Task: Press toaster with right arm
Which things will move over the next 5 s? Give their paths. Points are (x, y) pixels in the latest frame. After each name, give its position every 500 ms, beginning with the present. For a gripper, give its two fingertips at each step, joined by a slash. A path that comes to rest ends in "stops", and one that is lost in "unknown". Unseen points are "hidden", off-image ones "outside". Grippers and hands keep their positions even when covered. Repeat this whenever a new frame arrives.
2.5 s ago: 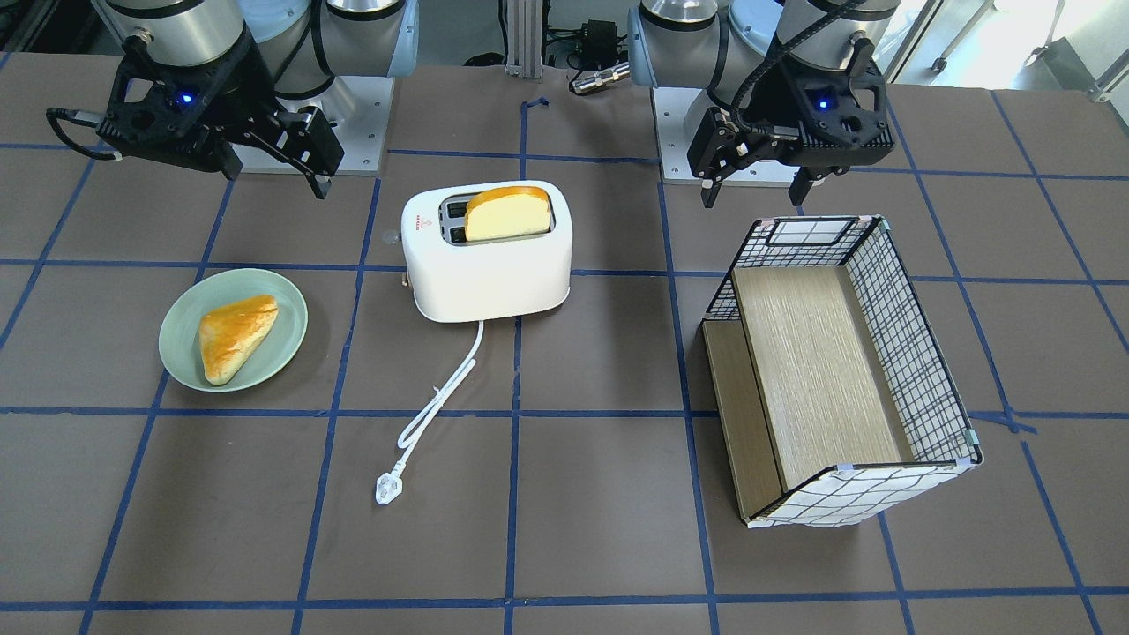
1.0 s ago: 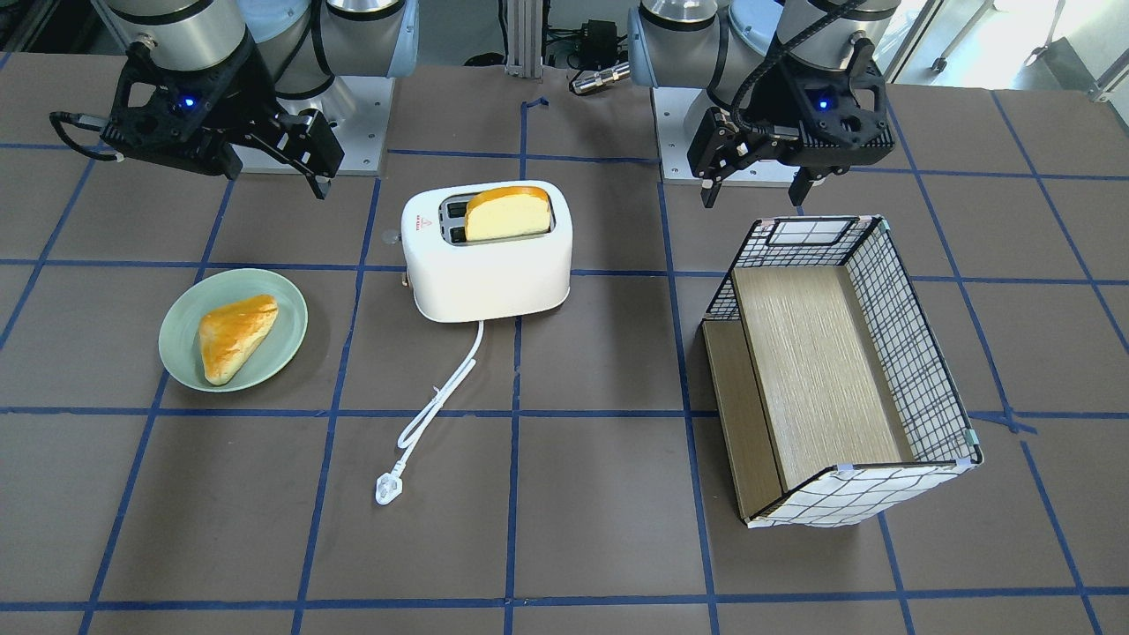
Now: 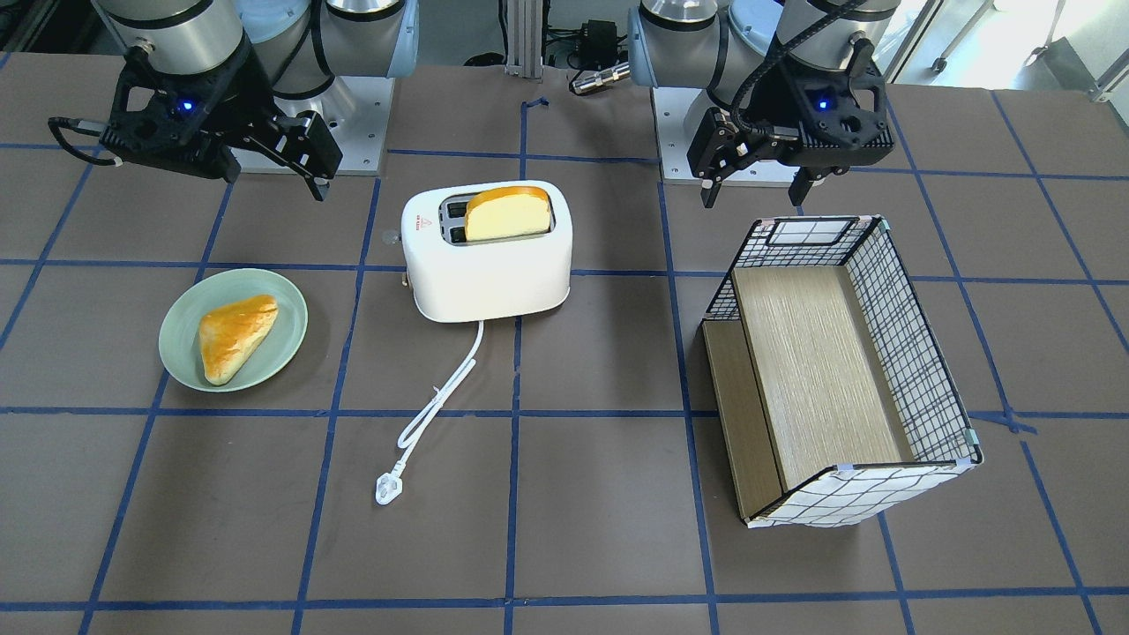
robot's right gripper: (321, 194)/(241, 177) (317, 197)/(240, 184) (288, 201)/(247, 195) (259, 208)/(258, 208) (279, 227)/(279, 227) (307, 237)/(307, 237) (334, 240)/(334, 240) (369, 235)/(368, 235) (377, 232)/(376, 232) stops

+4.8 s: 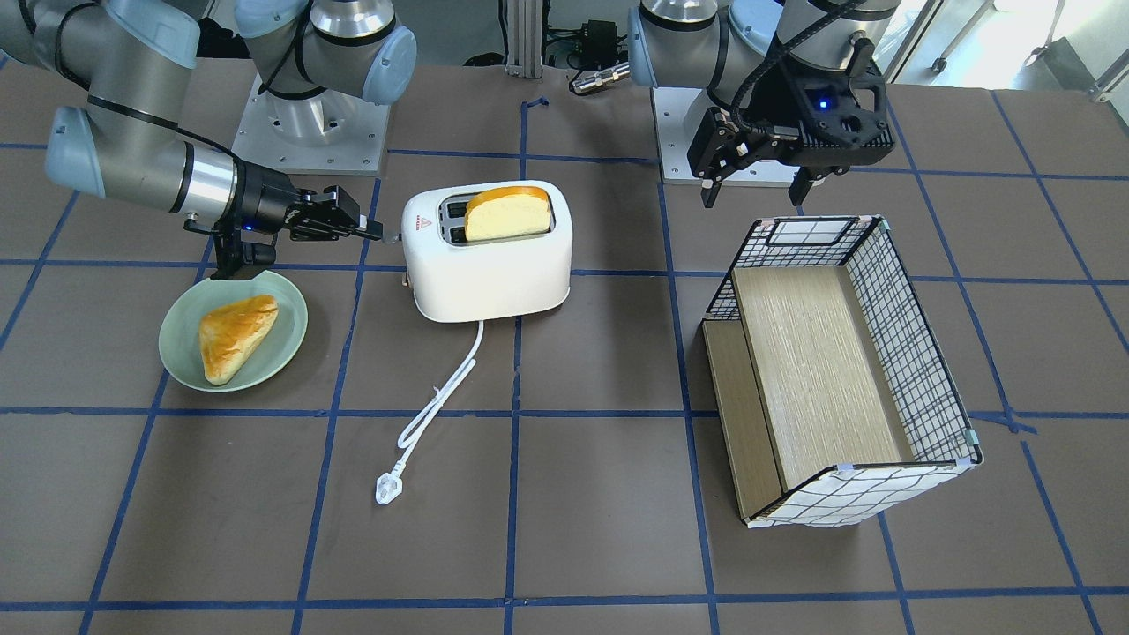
robot's right gripper: (382, 232)/(382, 232) (386, 231)/(385, 231) (388, 234)/(388, 234) (389, 238)/(389, 238) (390, 242)/(390, 242) (390, 248)/(390, 248) (390, 251)/(390, 251) (390, 253)/(390, 253) (378, 252)/(377, 252) (344, 249)/(343, 249) (272, 238)/(248, 235)

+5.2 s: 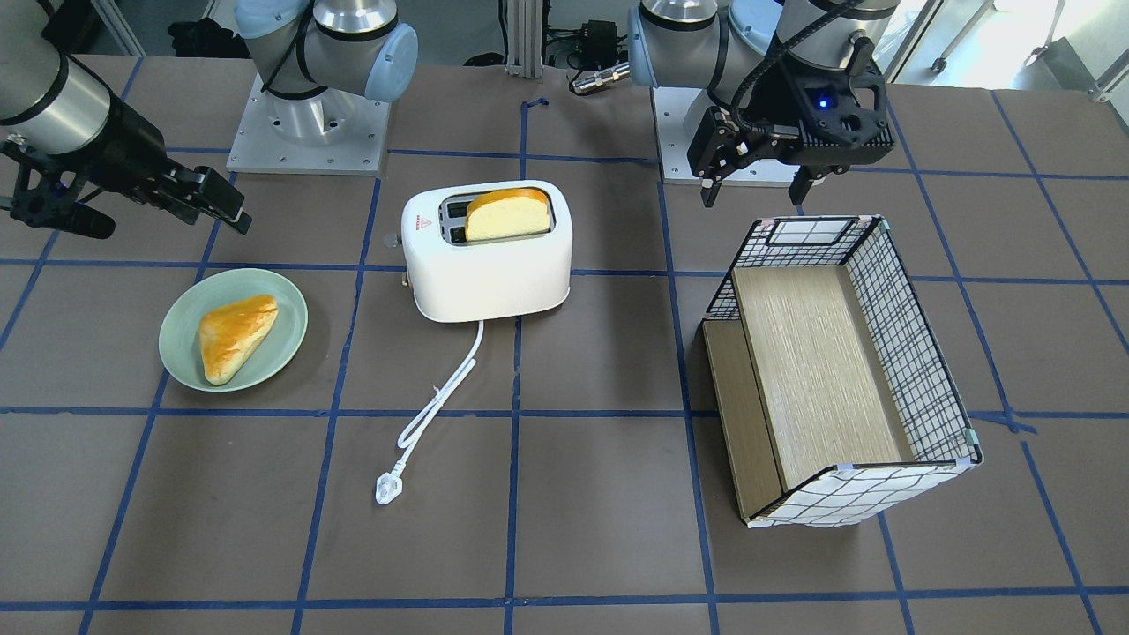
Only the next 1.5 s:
robot's right gripper: (246, 227)/(203, 219) (284, 219)/(212, 199) (328, 207)/(251, 191) (331, 204)/(253, 188)

